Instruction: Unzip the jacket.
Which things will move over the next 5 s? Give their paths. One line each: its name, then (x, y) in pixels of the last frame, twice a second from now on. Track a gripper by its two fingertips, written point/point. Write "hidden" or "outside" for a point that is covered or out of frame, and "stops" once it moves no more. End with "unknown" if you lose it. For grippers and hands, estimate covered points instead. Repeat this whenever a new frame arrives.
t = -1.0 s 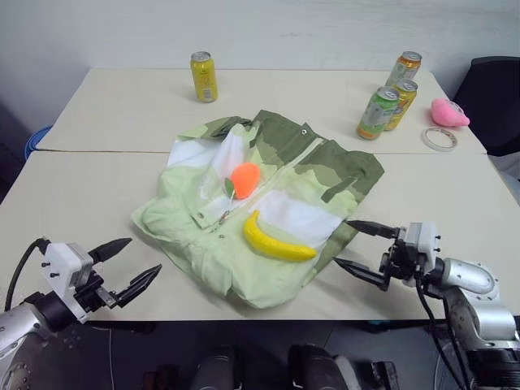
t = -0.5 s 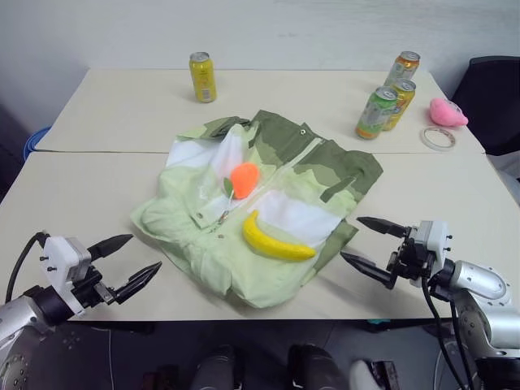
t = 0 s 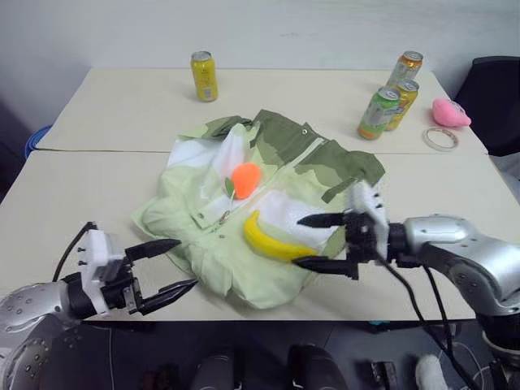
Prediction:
green and white jacket: (253, 205) (251, 205) (248, 205) (247, 204) (249, 203) (250, 203) (286, 213) (289, 231) stops
yellow banana: (274, 244) (342, 221) (428, 192) (453, 198) (463, 206) (465, 206) (473, 218) (468, 218) (465, 215) stops
orange plush zipper charm: (245, 180) (240, 180) (235, 180) (233, 180) (236, 180) (237, 180) (289, 189) (288, 206) (285, 206) (286, 207) (289, 210)
left gripper: (181, 242)/(198, 281) (196, 242)/(212, 281) (206, 239)/(222, 280) (214, 242)/(230, 283) (221, 247)/(236, 289) (207, 227)/(229, 262) (202, 226)/(223, 260) (201, 226)/(219, 259) (203, 216)/(219, 250) (214, 208)/(230, 240) (223, 216)/(238, 245)
right gripper: (297, 222)/(291, 261) (350, 214)/(341, 240) (433, 195)/(419, 207) (418, 180)/(402, 199) (356, 161)/(347, 195) (359, 179)/(351, 191) (422, 223)/(418, 235) (400, 289)/(393, 298) (403, 215)/(397, 255) (311, 191)/(302, 222) (291, 198)/(280, 217)

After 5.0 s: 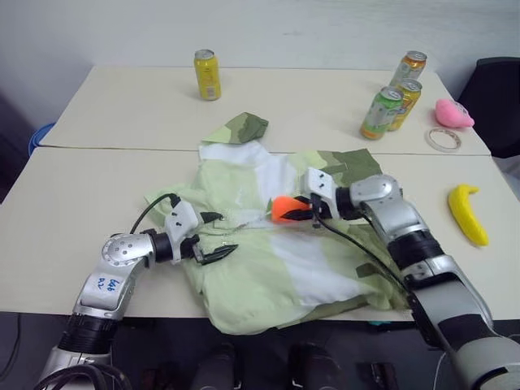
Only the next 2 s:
yellow banana: (465, 214) hidden (460, 211) (460, 211) (451, 205)
orange plush zipper charm: (289, 210) (411, 206) (482, 176) (493, 165) (471, 192)
left gripper: (223, 216)/(238, 245) (218, 224)/(234, 252) (214, 224)/(231, 253) (213, 226)/(229, 256) (206, 225)/(224, 252)
right gripper: (291, 198)/(280, 217) (414, 201)/(403, 211) (484, 172)/(474, 183) (496, 161)/(486, 171) (471, 185)/(453, 195)

